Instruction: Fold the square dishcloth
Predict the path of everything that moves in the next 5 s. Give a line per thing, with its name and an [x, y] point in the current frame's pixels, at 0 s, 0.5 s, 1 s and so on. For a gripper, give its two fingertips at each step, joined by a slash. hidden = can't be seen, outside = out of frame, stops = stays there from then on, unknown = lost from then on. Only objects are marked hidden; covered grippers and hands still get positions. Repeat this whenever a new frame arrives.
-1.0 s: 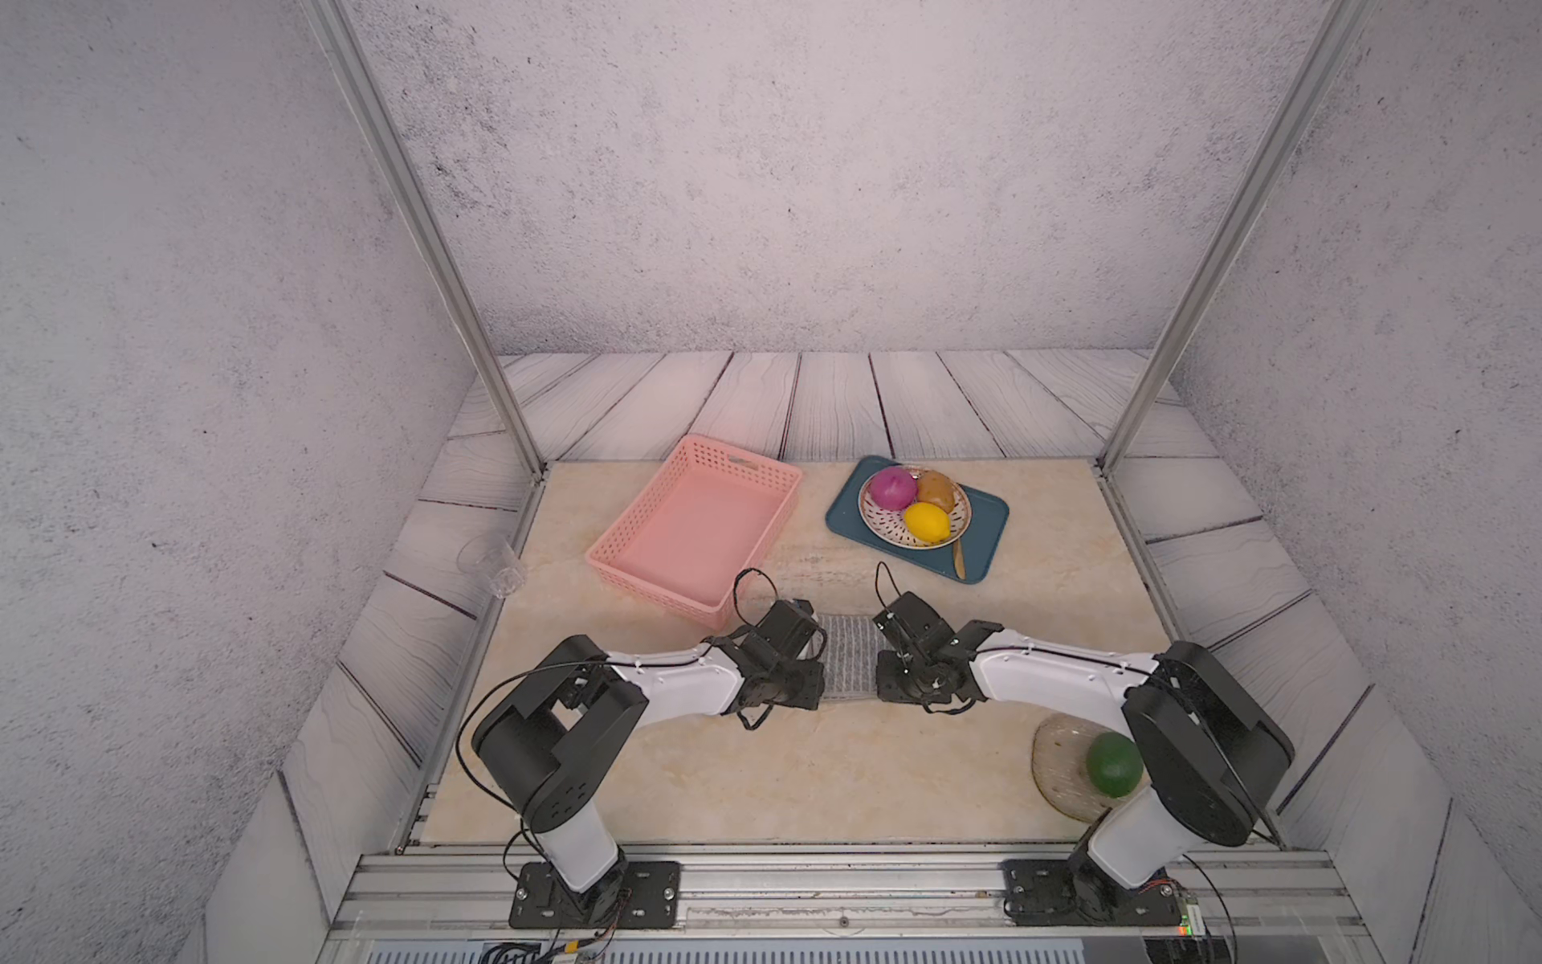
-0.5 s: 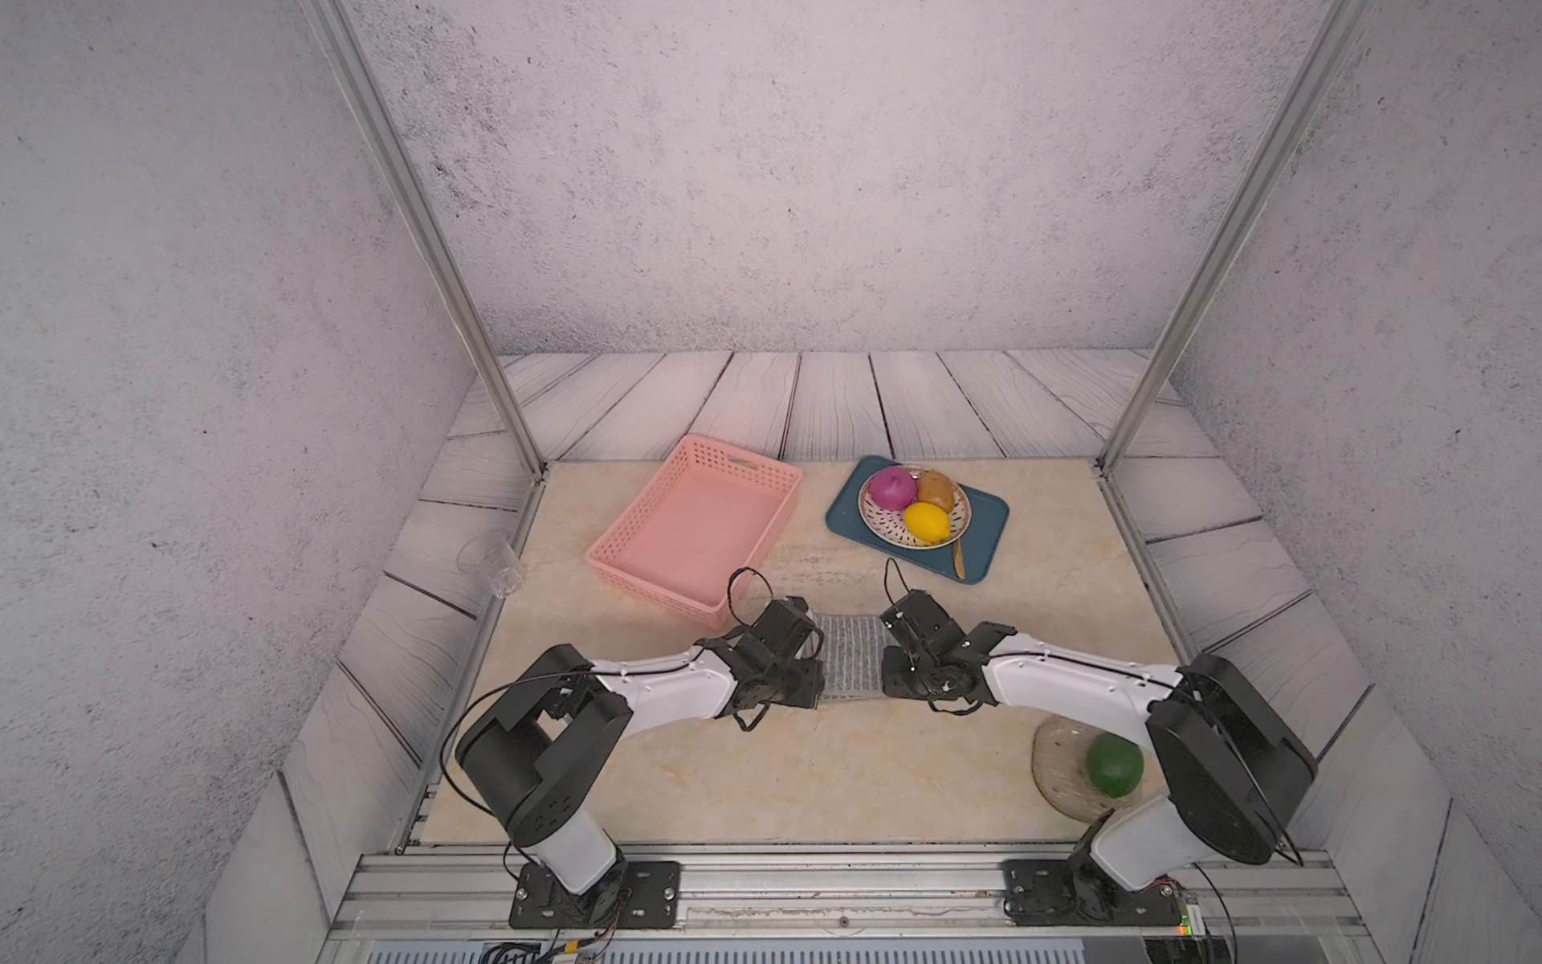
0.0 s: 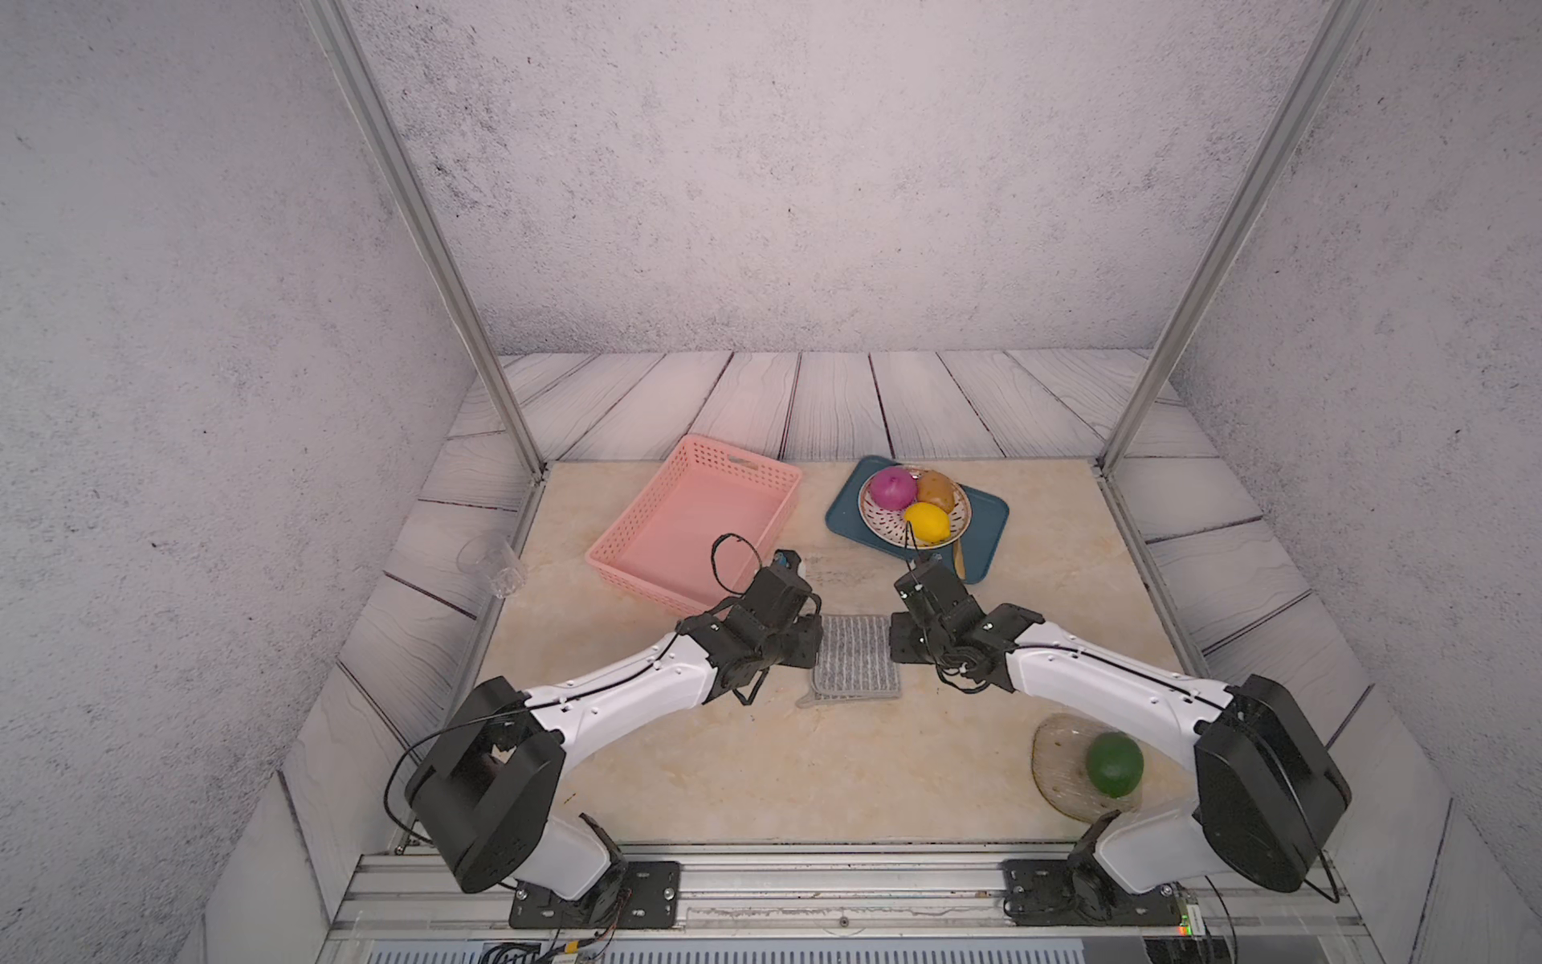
robot's left gripper: [790, 629]/[820, 633] [808, 622]/[828, 624] [804, 629]/[821, 629] [794, 626]/[824, 626] [731, 565]/[788, 559] [595, 577]/[655, 551] [520, 611]/[575, 571] [518, 615]/[572, 578] [545, 597]/[601, 572] [596, 577]/[654, 577] [587, 580]/[646, 576]
robot's right gripper: [899, 633]/[911, 634] [878, 616]/[889, 617] [880, 622]/[889, 623] [881, 620]/[891, 621] [911, 569]/[948, 577] [989, 564]/[1051, 585] [1032, 579]/[1097, 600] [1052, 594]/[1117, 615] [1032, 589]/[1093, 604] [1019, 589]/[1080, 599] [1018, 590]/[1079, 600]

